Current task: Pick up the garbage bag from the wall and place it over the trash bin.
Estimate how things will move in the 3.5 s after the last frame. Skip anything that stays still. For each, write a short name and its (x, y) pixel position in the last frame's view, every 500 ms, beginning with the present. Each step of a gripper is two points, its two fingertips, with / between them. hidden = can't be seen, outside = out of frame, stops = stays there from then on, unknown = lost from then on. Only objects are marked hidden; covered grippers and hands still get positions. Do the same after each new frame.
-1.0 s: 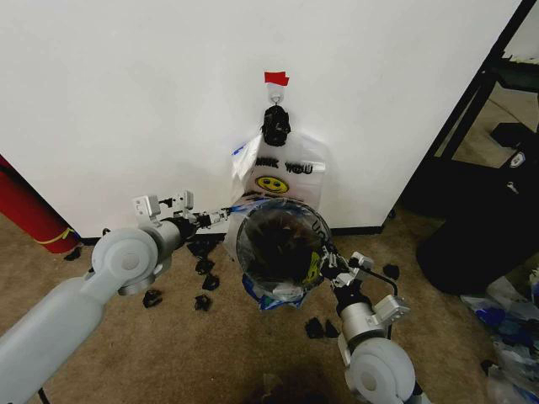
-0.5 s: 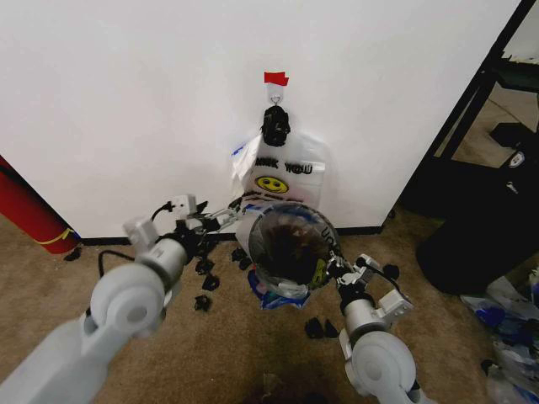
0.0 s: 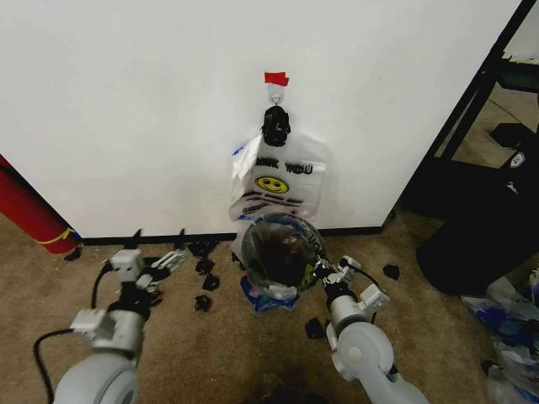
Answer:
round black trash bin: (282, 259) (273, 269) (270, 278) stops
clear plastic garbage bag with smiley print: (280, 258) (271, 268) (267, 277) stops
robot's left gripper: (140, 231)/(181, 229) (90, 256)/(137, 249) (77, 252)/(128, 243) (82, 251)/(132, 243) (89, 252)/(138, 244) (88, 251)/(138, 243) (100, 253)/(149, 246) (107, 253)/(157, 247)
robot's right gripper: (317, 252)/(317, 252) (308, 261)/(307, 261) (303, 267)/(303, 266) (303, 268)/(302, 268) (310, 270)/(299, 264) (316, 274)/(293, 262) (342, 248)/(312, 246) (402, 254)/(360, 255)

